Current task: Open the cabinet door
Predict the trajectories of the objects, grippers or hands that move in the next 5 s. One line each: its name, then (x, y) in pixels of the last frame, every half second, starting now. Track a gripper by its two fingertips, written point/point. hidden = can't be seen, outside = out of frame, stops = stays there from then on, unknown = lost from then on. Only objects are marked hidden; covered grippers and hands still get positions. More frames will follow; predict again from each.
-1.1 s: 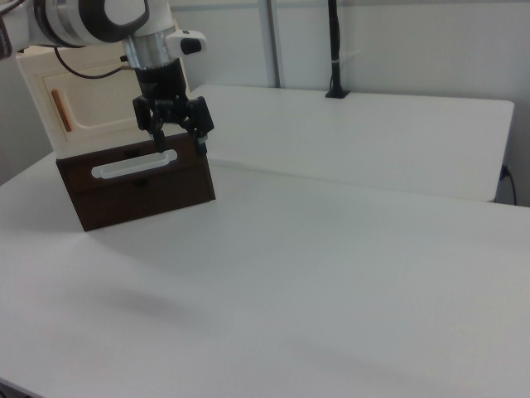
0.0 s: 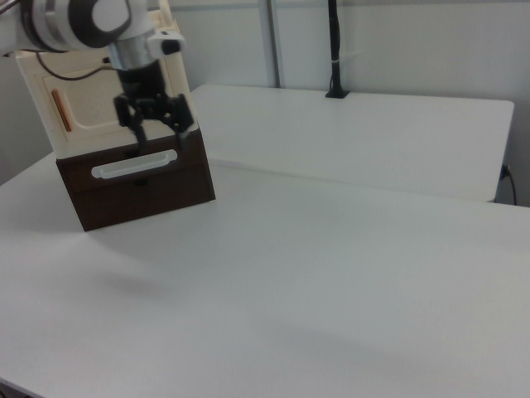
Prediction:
cream cabinet door with orange handle: (114, 98) (114, 98) (114, 98) (114, 98) (114, 98) (114, 98) (114, 98) (115, 99) (119, 105) (129, 109) (137, 111)
gripper: (185, 150)/(149, 147) (122, 129)/(84, 130) (77, 109)/(38, 112) (72, 101)/(33, 106) (73, 103)/(37, 110) (64, 109)/(52, 112) (63, 110)/(57, 111) (63, 113)/(57, 114) (86, 123)/(65, 125) (104, 86)/(58, 89) (71, 84)/(24, 87)

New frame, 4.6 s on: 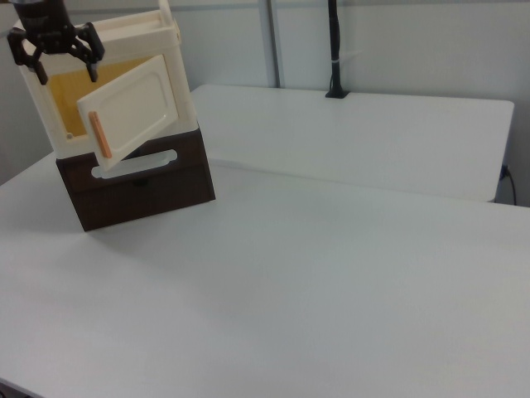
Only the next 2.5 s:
cream cabinet door with orange handle: (132, 110) (139, 111) (154, 109) (200, 100) (187, 105) (176, 109)
gripper: (94, 81)/(48, 83) (68, 88)/(20, 91) (110, 105)/(65, 107) (150, 115)/(107, 117) (190, 137)/(150, 137) (195, 144)/(156, 142)

